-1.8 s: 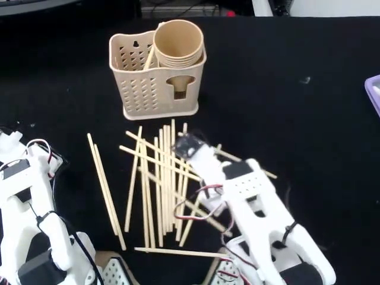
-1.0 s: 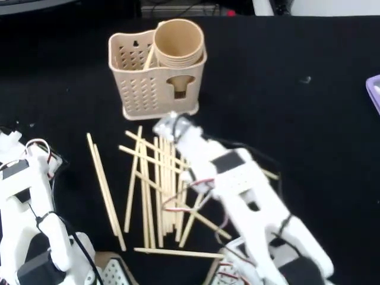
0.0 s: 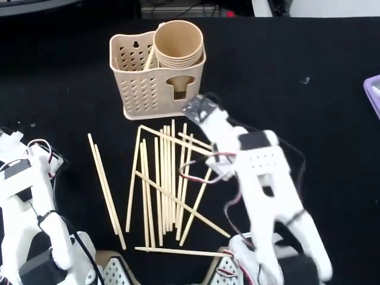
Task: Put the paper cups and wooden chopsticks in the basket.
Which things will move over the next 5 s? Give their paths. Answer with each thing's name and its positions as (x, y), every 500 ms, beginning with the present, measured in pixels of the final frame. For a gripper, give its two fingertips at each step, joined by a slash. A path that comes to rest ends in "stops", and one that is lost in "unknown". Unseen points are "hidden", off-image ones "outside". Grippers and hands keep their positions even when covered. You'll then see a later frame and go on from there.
wooden chopstick: (188, 146) (182, 156) (178, 161) stops
wooden chopstick: (211, 155) (218, 162) (214, 169) (209, 172) (208, 180) (209, 183) (212, 175) (205, 144) (188, 82) (139, 42) (131, 50)
wooden chopstick: (227, 156) (227, 156) (227, 156) (227, 157) (220, 169) (215, 176) (214, 172) (203, 136) (177, 61) (131, 27) (123, 39)
right gripper: (218, 163)/(224, 156) (234, 175)/(241, 167) (230, 180)/(241, 165) (226, 178)/(237, 161) (221, 185)/(230, 173) (214, 190)/(222, 181) (216, 183)/(222, 177) (207, 153)/(215, 147) (178, 88)/(191, 82) (121, 23)/(133, 17) (122, 41)/(133, 36)

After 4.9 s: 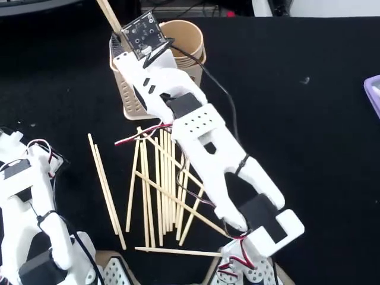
wooden chopstick: (131, 48) (132, 58) (134, 69) (136, 80) (136, 80) (136, 80) (136, 80) (136, 80) (136, 80) (137, 81) (140, 83)
wooden chopstick: (123, 37) (125, 47) (127, 56) (129, 66) stops
wooden chopstick: (103, 184) (103, 184) (103, 184) (103, 184) (103, 184) (97, 185) (85, 170) (49, 88) (61, 21) (103, 33) (134, 54)
wooden chopstick: (110, 197) (110, 197) (110, 197) (110, 197) (110, 197) (102, 198) (90, 182) (58, 96) (70, 27) (110, 36) (139, 56)
left gripper: (55, 171)/(61, 166) (66, 169)/(79, 165) (78, 168)/(97, 164) (90, 166)/(115, 163) (92, 173)/(115, 169) (92, 172)/(102, 171) (82, 156)/(89, 155) (42, 75)/(51, 72) (41, 9)/(53, 8) (77, 0)/(88, 0) (102, 1)/(117, 0)
right gripper: (113, 32)/(123, 27) (158, 78)/(170, 75) (204, 125)/(217, 123) (249, 171)/(264, 171) (247, 177)/(262, 177) stops

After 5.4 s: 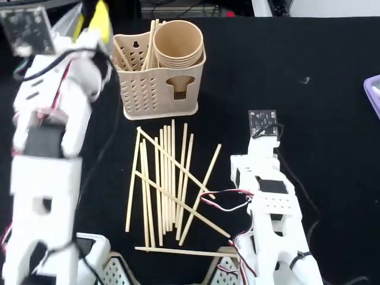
left gripper: (83, 3)/(102, 0) (128, 159)/(144, 162) (134, 174)/(150, 177) (132, 174)/(145, 176) (128, 175)/(137, 177) (139, 217)/(146, 227) (160, 226)/(167, 243) (168, 233)/(176, 251) (172, 239)/(178, 255) (172, 232)/(178, 248) (174, 237)/(179, 253)
right gripper: (246, 179)/(261, 179) (246, 179)/(261, 179) (246, 179)/(261, 179) (246, 179)/(261, 179) (246, 179)/(261, 179) (246, 179)/(261, 179) (254, 179)/(268, 180) (310, 183)/(319, 194) (316, 186)/(324, 197) stops

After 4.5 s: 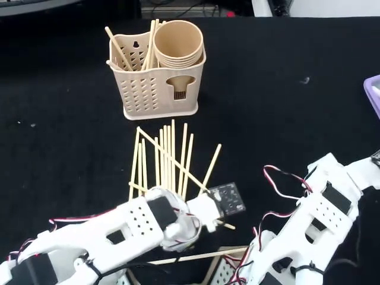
wooden chopstick: (194, 257) (194, 257) (194, 257) (194, 257) (194, 257) (194, 257) (196, 255) (202, 251) (207, 247) stops
wooden chopstick: (140, 196) (140, 196) (140, 196) (140, 196) (140, 196) (140, 196) (140, 192) (140, 181) (140, 173) stops
wooden chopstick: (145, 193) (145, 193) (145, 193) (145, 193) (145, 193) (145, 193) (145, 189) (145, 179) (145, 171) stops
wooden chopstick: (159, 192) (159, 192) (159, 192) (159, 192) (159, 192) (159, 192) (158, 189) (158, 182) (158, 176) stops
wooden chopstick: (200, 195) (200, 195) (200, 195) (200, 195) (200, 195) (200, 195) (201, 193) (202, 188) (204, 185) stops
left gripper: (172, 232)/(178, 248) (174, 237)/(179, 253) (175, 243)/(179, 258) (177, 246)/(181, 260) (179, 238)/(184, 253) (187, 240)/(192, 255) (195, 245)/(199, 257) (195, 240)/(199, 250) (195, 227)/(199, 237) (188, 208)/(196, 223) (197, 229)/(202, 242)

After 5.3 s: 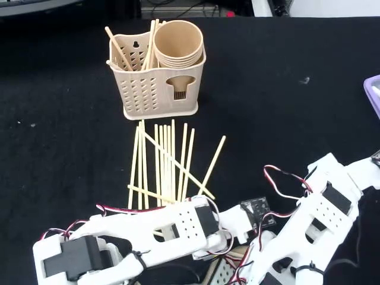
wooden chopstick: (207, 247) (211, 252) (205, 246) (194, 225) (185, 210) (182, 221) (182, 224) (182, 229) (183, 233) stops
left gripper: (202, 241)/(205, 254) (204, 246)/(206, 254) (208, 243)/(210, 251) (208, 220)/(210, 227) (207, 204)/(210, 210) (203, 215)/(207, 224) (205, 216)/(209, 225) (190, 197)/(197, 205) (175, 177)/(186, 185) (122, 164)/(137, 167) (74, 175)/(86, 167)
right gripper: (316, 186)/(324, 197) (316, 186)/(324, 197) (344, 185)/(351, 197) (344, 185)/(351, 197) (344, 185)/(351, 197) (344, 185)/(351, 197) (344, 185)/(351, 197) (336, 172)/(346, 183) (329, 160)/(340, 169) (279, 155)/(294, 157) (218, 177)/(232, 170)

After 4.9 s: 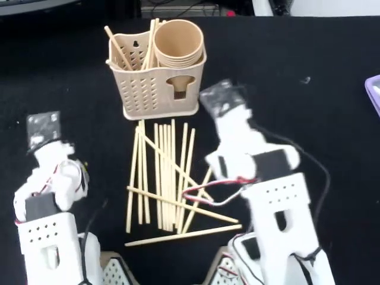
wooden chopstick: (182, 204) (182, 204) (182, 204) (183, 206) (193, 214) (204, 224) (204, 227) (204, 229) (204, 229) (203, 228) (205, 202)
wooden chopstick: (183, 235) (183, 235) (183, 235) (183, 238) (184, 243) (184, 243) (184, 243) (184, 243) (184, 243) (182, 240) (181, 204)
wooden chopstick: (173, 171) (173, 171) (173, 171) (172, 176) (170, 182) stops
wooden chopstick: (181, 175) (181, 175) (181, 175) (180, 181) (179, 191) stops
left gripper: (74, 173)/(87, 166) (72, 180)/(83, 172) stops
right gripper: (224, 172)/(239, 166) (195, 197)/(205, 185) (174, 207)/(183, 194) (168, 209)/(174, 198) (176, 215)/(178, 208) (186, 227)/(187, 219) (188, 232)/(188, 225) (191, 239)/(190, 227) (188, 245)/(186, 228) (179, 243)/(178, 232) (184, 209)/(184, 201)

